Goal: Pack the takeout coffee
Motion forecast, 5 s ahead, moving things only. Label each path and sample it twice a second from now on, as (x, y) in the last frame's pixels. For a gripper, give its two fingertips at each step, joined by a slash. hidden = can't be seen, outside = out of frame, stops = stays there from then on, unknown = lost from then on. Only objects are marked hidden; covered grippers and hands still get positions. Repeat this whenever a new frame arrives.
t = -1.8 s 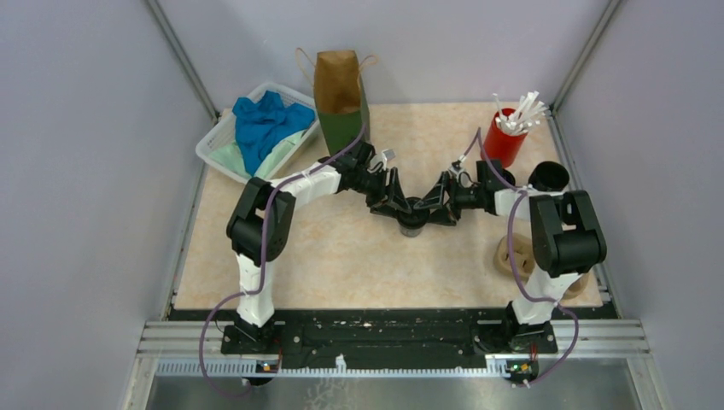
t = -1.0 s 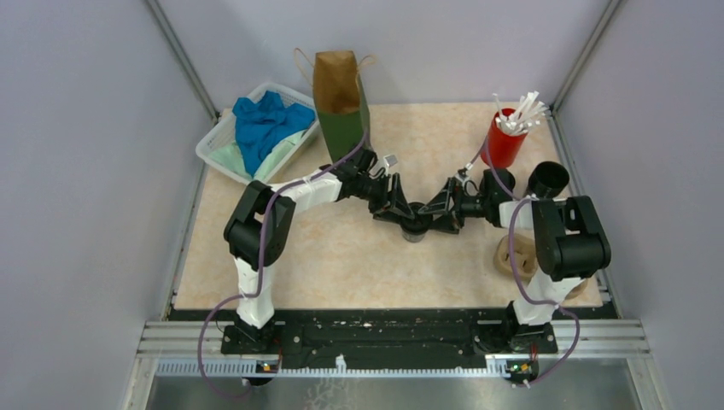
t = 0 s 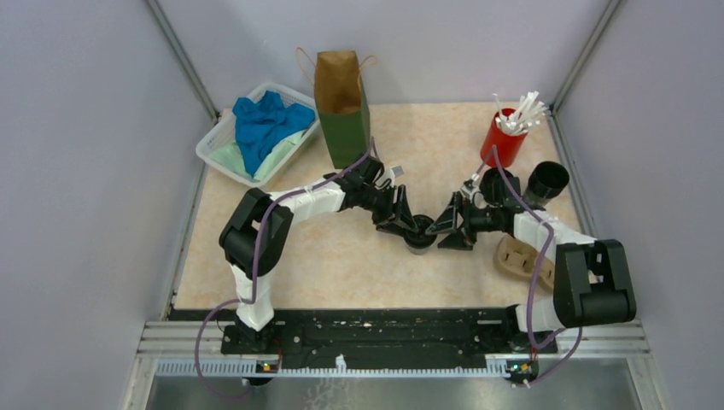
robot's left gripper: (405, 235)/(417, 231) (407, 237)/(418, 233) (407, 235)/(419, 231) (407, 235)/(419, 230) (407, 235)/(419, 230) (401, 230)/(422, 225) (397, 228)/(421, 223) (395, 227)/(420, 223) (396, 221)/(421, 216) (403, 221)/(423, 215) (406, 225)/(422, 221)
robot's right gripper: (426, 232)/(437, 245) (422, 243)/(426, 253) (430, 214)/(439, 226) (428, 221)/(433, 230) (429, 221)/(433, 228) (431, 219)/(442, 231) (433, 220)/(442, 231) (432, 224)/(438, 235) (432, 227)/(438, 237) stops

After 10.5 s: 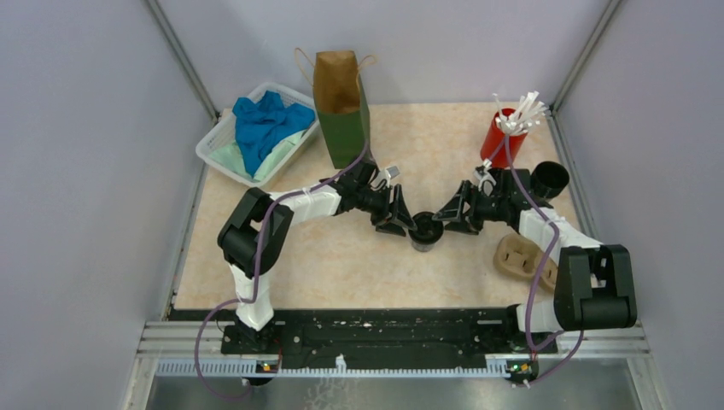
robot's right gripper: (433, 217)/(444, 226) (428, 215)/(436, 221) (427, 216)/(433, 223) (433, 222)/(439, 227) (432, 220)/(439, 227) (436, 227)/(451, 237) (437, 219)/(450, 227) (436, 225)/(446, 230) (435, 224)/(444, 229) (435, 226)/(446, 233) (435, 235)/(445, 242)

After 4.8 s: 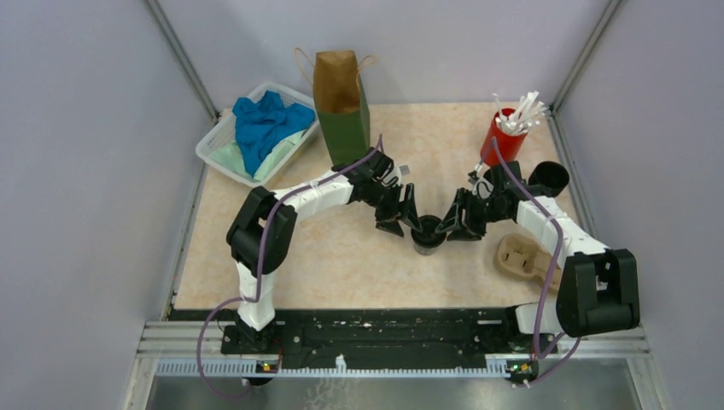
robot's right gripper: (436, 231)/(446, 238) (434, 234)/(443, 241) (435, 234)/(440, 240) (433, 221)/(441, 230) (432, 226)/(436, 233) (429, 219)/(436, 230) (423, 219)/(428, 229) (424, 216)/(434, 228) (427, 225)/(435, 234) (426, 225)/(430, 231) (428, 226)/(436, 235)

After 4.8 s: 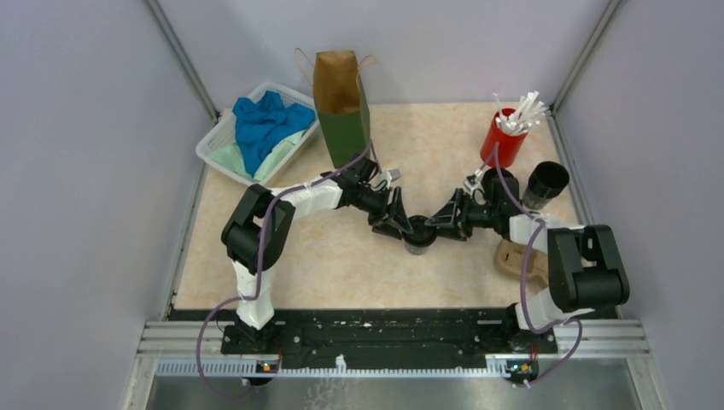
robot's left gripper: (401, 238)/(412, 233) (402, 238)/(413, 233) (404, 237)/(415, 233) (404, 237)/(415, 233) (404, 237)/(415, 232) (404, 237)/(415, 232) (404, 238)/(414, 234) (402, 235)/(412, 233) (402, 228)/(413, 225) (393, 230)/(413, 226) (390, 227)/(413, 224)
robot's right gripper: (426, 224)/(433, 233) (428, 229)/(437, 240) (427, 236)/(438, 251) (426, 235)/(433, 247) (424, 235)/(432, 250) (424, 241)/(429, 250) (423, 241)/(427, 249) (422, 239)/(426, 245) (422, 230)/(431, 240) (421, 223)/(434, 235) (425, 227)/(440, 238)

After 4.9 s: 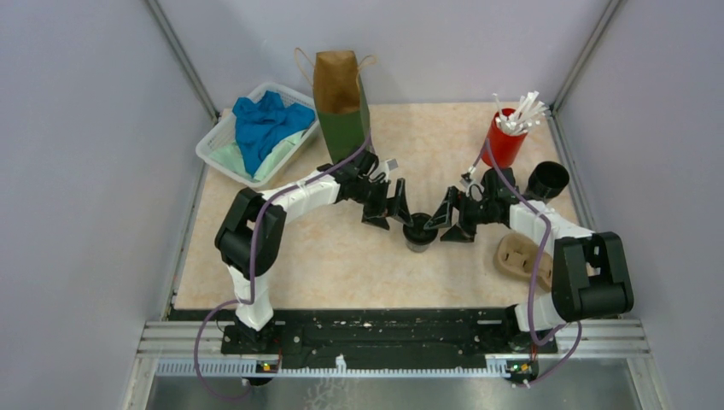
black lidded coffee cup: (420, 232) (420, 232) (420, 232) (420, 232) (420, 232) (420, 232) (420, 230) (426, 201) (433, 171) (439, 145) (439, 145)
robot's left gripper: (390, 227)/(413, 224) (397, 228)/(413, 224) (397, 228)/(414, 224) (388, 211)/(411, 208) (350, 200)/(375, 202) (349, 213)/(375, 213) (349, 210)/(376, 211) (350, 197)/(377, 200) (356, 183)/(382, 186) (360, 178)/(386, 183) (359, 182)/(384, 188)
robot's right gripper: (425, 227)/(440, 238) (424, 222)/(434, 232) (424, 220)/(436, 234) (426, 214)/(451, 220) (414, 226)/(445, 215) (409, 232)/(439, 220) (412, 233)/(434, 224) (419, 177)/(442, 174) (424, 145)/(452, 143) (476, 138)/(510, 143) (536, 163)/(552, 171)

